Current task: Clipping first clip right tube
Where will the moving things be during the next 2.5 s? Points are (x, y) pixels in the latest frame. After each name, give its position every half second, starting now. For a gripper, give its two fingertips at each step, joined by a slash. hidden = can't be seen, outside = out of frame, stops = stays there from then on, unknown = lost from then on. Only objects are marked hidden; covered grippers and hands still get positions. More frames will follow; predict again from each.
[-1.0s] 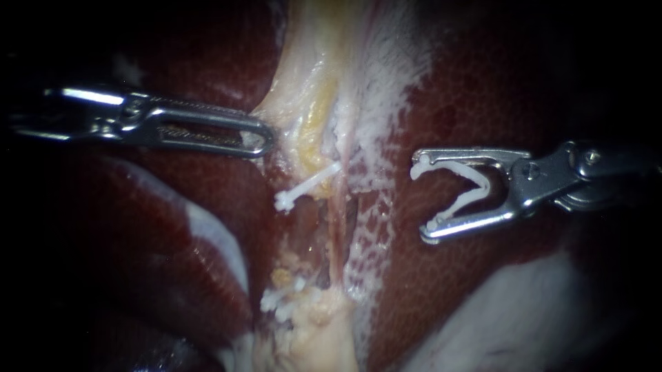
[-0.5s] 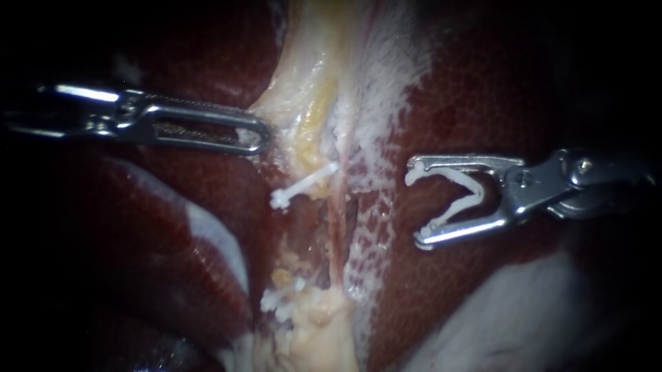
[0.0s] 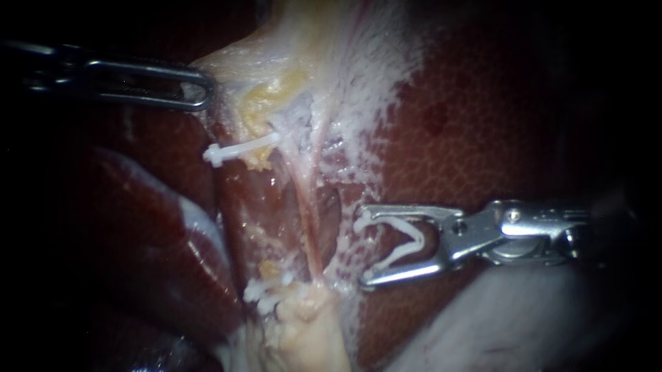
white V-shaped surgical clip: (391, 242) (350, 245) (340, 272) (331, 291) (326, 274) (328, 267)
right gripper: (361, 212)/(362, 284) (320, 217)/(321, 282) (309, 246)/(311, 310) (300, 268)/(302, 325) (295, 265)/(293, 292) (296, 265)/(292, 279)

